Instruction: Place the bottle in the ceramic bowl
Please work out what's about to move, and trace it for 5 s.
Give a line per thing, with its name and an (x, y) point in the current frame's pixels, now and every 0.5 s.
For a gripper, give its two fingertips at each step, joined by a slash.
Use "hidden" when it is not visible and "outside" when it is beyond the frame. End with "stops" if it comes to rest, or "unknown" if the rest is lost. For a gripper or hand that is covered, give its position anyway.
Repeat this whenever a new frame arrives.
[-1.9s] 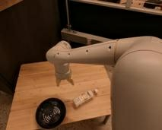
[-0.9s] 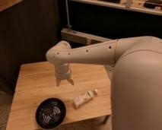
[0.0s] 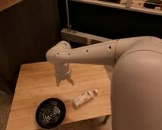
robot's right gripper: (57, 85)/(72, 83) (57, 85)/(72, 83) (57, 85)/(72, 83) (57, 85)/(72, 83) (57, 85)/(72, 83) (58, 81)/(74, 81) (68, 76)/(83, 78) (68, 77)/(83, 78) (67, 78)/(82, 74) (72, 82)/(82, 72) (72, 80)/(83, 71)

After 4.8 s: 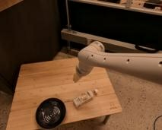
robot's right gripper: (73, 80)/(83, 71) (72, 80)/(83, 71) (77, 83)/(81, 69) (84, 84)/(81, 69) (86, 84)/(81, 69) (87, 90)/(79, 77) (90, 97)/(82, 84) (88, 100)/(81, 87) (84, 103)/(78, 90) (83, 103)/(76, 91) (78, 99)/(76, 97)

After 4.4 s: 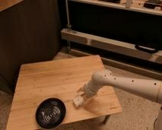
white labeled bottle: (85, 98) (84, 98) (83, 97) (78, 96) (69, 95) (61, 95) (55, 99) (54, 100) (50, 101) (47, 104) (46, 107)
robot's right gripper: (83, 103)/(76, 91) (79, 101)/(76, 96) (76, 99)/(75, 98) (76, 93)/(75, 92) (65, 91)/(64, 90) (57, 94)/(57, 93) (51, 99)/(50, 98) (51, 99)/(50, 98) (44, 102)/(43, 101) (41, 107)/(40, 106) (42, 112)/(37, 110)

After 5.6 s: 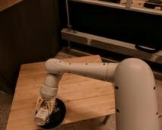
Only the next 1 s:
white labeled bottle: (45, 110) (47, 115) (49, 119)

